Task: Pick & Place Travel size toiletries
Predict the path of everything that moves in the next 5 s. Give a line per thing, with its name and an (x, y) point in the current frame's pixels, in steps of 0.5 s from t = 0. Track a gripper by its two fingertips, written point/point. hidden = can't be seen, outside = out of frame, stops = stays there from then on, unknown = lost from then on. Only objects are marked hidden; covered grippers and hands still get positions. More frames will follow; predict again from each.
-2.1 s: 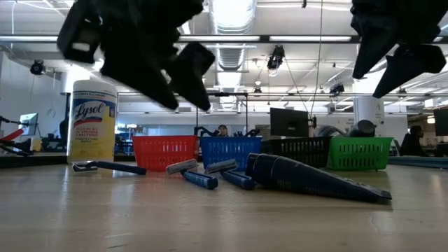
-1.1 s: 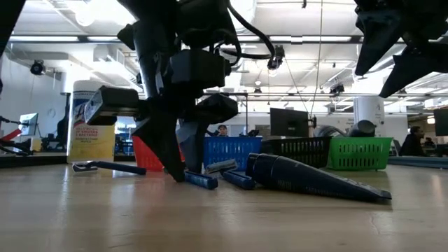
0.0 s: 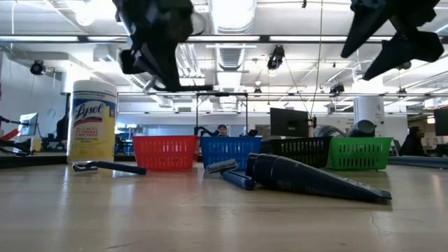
blue disposable razor: (178, 87) (167, 122) (165, 163) stops
blue disposable razor: (109, 167) (109, 167) (109, 167) (109, 167) (109, 167) (109, 167) (108, 166) (100, 161) (148, 102) (164, 130) (163, 162)
robot's left gripper: (179, 90)/(180, 89) (172, 122)/(175, 120) (164, 137)/(174, 132) (149, 95)/(144, 87) (109, 140)/(96, 141) (113, 156)/(93, 161) (106, 165)/(97, 166) (98, 165)/(96, 165) (161, 82)/(162, 80) (165, 124)/(167, 123) (166, 131)/(172, 128)
robot's right gripper: (345, 60)/(365, 80) (336, 53)/(358, 75) (339, 56)/(359, 75) (340, 57)/(359, 76) (341, 57)/(364, 79) (341, 58)/(364, 78) (342, 59)/(363, 77) (344, 59)/(365, 79) (345, 59)/(367, 79) (345, 61)/(364, 78) (346, 61)/(363, 77)

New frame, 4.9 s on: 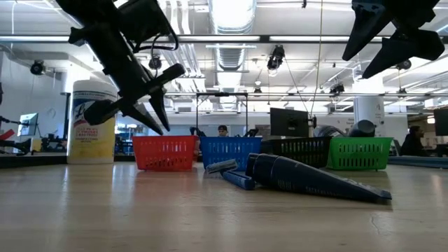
blue disposable razor: (230, 175) (230, 175) (230, 175) (230, 175) (219, 176) (223, 154) (229, 158) (236, 169) (236, 169) (237, 168) (237, 128)
dark navy toiletry tube: (320, 179) (320, 179) (320, 179) (320, 179) (320, 179) (330, 180) stops
robot's left gripper: (165, 132)/(171, 128) (215, 61)/(216, 55) (248, 102)/(238, 106) (249, 163)/(221, 173) (216, 180)/(206, 182) (184, 149)/(182, 149) (186, 89)/(186, 88) (228, 148)/(236, 154) (224, 169)/(230, 176) (231, 174)/(231, 175) (220, 145)/(220, 145)
robot's right gripper: (346, 61)/(363, 77) (347, 61)/(365, 78) (358, 64)/(379, 84) (362, 64)/(383, 85) (364, 66)/(382, 84) (364, 66)/(382, 84) (357, 64)/(377, 83) (357, 64)/(378, 84) (358, 66)/(378, 83) (359, 67)/(379, 84) (359, 67)/(381, 85)

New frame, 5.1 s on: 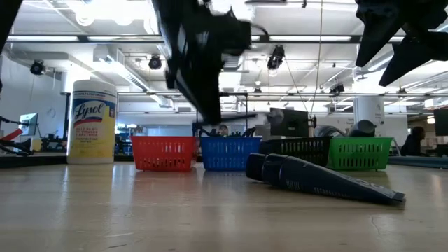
blue disposable razor: (237, 120) (186, 110) (166, 130) (167, 161) stops
dark navy toiletry tube: (301, 173) (301, 173) (301, 173) (301, 173) (301, 173) (301, 173) (301, 173) (307, 173) (307, 173) (297, 151) (249, 103)
robot's left gripper: (218, 127)/(218, 127) (168, 88)/(170, 87) (162, 129)/(165, 128) (162, 131)/(174, 125) (239, 36)/(242, 20) (278, 102)/(279, 100) (285, 134)/(281, 135) (277, 164)/(273, 169) (277, 181)/(272, 188) (273, 173)/(272, 176) (236, 99)/(250, 93)
robot's right gripper: (360, 68)/(381, 85) (359, 69)/(378, 84) (359, 70)/(377, 84) (358, 68)/(379, 85) (361, 68)/(383, 86) (371, 62)/(392, 85) (380, 57)/(402, 83) (381, 65)/(403, 89) (384, 73)/(405, 95) (384, 75)/(406, 96) (377, 74)/(400, 95)

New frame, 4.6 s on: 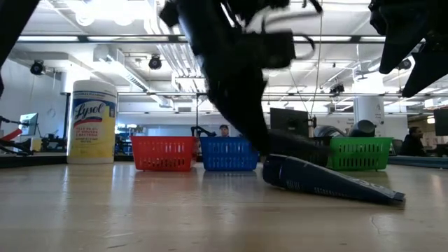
dark navy toiletry tube: (295, 146) (237, 92) (235, 120) (233, 148) (232, 160) stops
dark navy toiletry tube: (332, 181) (332, 181) (332, 181) (332, 181) (332, 181) (333, 181) (334, 181) (317, 156) (262, 98) (225, 113) (223, 147)
robot's left gripper: (267, 156)/(269, 157) (231, 101)/(245, 94) (224, 135)/(235, 128) (231, 124)/(253, 109) (283, 78)/(285, 67) (298, 151)/(291, 157) (294, 181)/(280, 188) (285, 176)/(281, 179) (252, 82)/(267, 75) (214, 125)/(226, 120) (218, 128)/(240, 116)
robot's right gripper: (384, 75)/(406, 96) (377, 74)/(400, 95) (377, 75)/(399, 96) (378, 76)/(399, 96) (395, 77)/(411, 98) (410, 73)/(424, 96) (411, 73)/(425, 97) (414, 76)/(425, 97) (415, 64)/(431, 89) (410, 62)/(425, 87) (410, 62)/(426, 87)

